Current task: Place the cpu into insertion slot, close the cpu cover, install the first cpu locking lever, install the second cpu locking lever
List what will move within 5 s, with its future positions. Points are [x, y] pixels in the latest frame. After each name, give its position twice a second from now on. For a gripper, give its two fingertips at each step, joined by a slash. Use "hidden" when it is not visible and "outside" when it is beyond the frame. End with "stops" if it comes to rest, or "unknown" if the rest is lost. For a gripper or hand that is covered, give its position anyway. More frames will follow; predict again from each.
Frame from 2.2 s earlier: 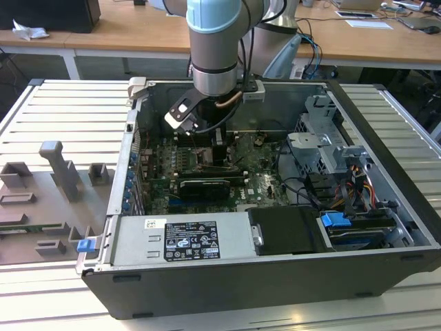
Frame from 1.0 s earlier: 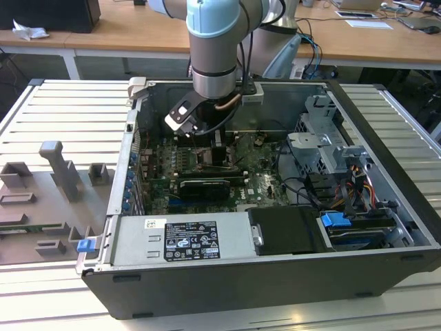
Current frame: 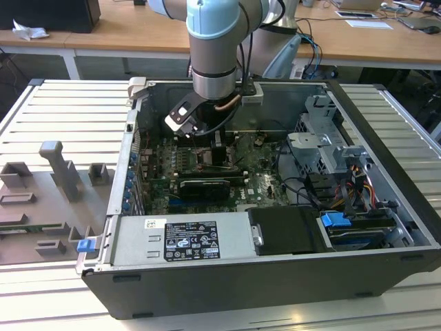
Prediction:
gripper: [218, 168]/[216, 152] [218, 168]/[216, 151] [218, 165]/[216, 149] [218, 162]/[216, 151] [217, 158]/[217, 155] [217, 156]/[217, 156] [217, 156]/[217, 156] [217, 156]/[217, 155] [217, 155]/[217, 155] [217, 153]/[217, 152] [218, 150]/[218, 150]

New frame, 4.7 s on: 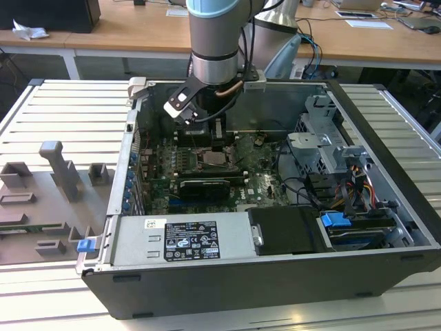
gripper: [218, 152]/[218, 151] [220, 150]/[220, 149] [220, 148]/[220, 148] [222, 147]/[222, 146] [222, 146]/[222, 146] [224, 146]/[224, 146] [224, 145]/[224, 144] [225, 142]/[225, 142] [227, 142]/[227, 142] [227, 141]/[227, 141] [228, 137]/[228, 137]

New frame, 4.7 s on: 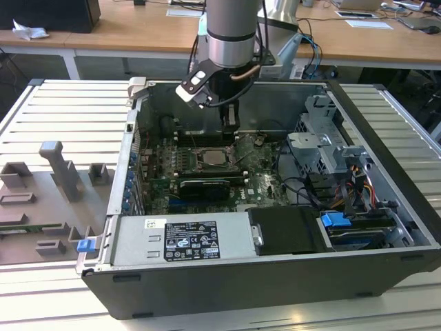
gripper: [227, 140]/[227, 140] [228, 137]/[228, 137] [233, 137]/[233, 136] [243, 137]/[243, 136] [244, 137]/[244, 137] [246, 137]/[246, 137] [248, 137]/[248, 137] [254, 137]/[254, 136] [258, 138]/[258, 137] stops

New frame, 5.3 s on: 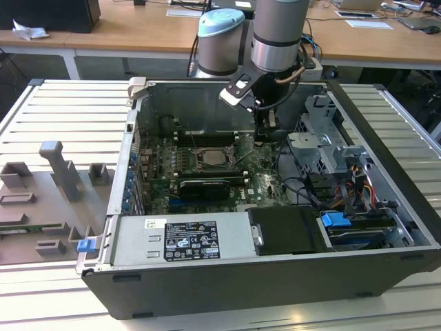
gripper: [259, 141]/[259, 141] [260, 141]/[259, 141] [260, 142]/[260, 141] [260, 142]/[260, 142] [257, 142]/[257, 142] [255, 142]/[255, 142] [254, 142]/[254, 142] [252, 142]/[252, 142] stops

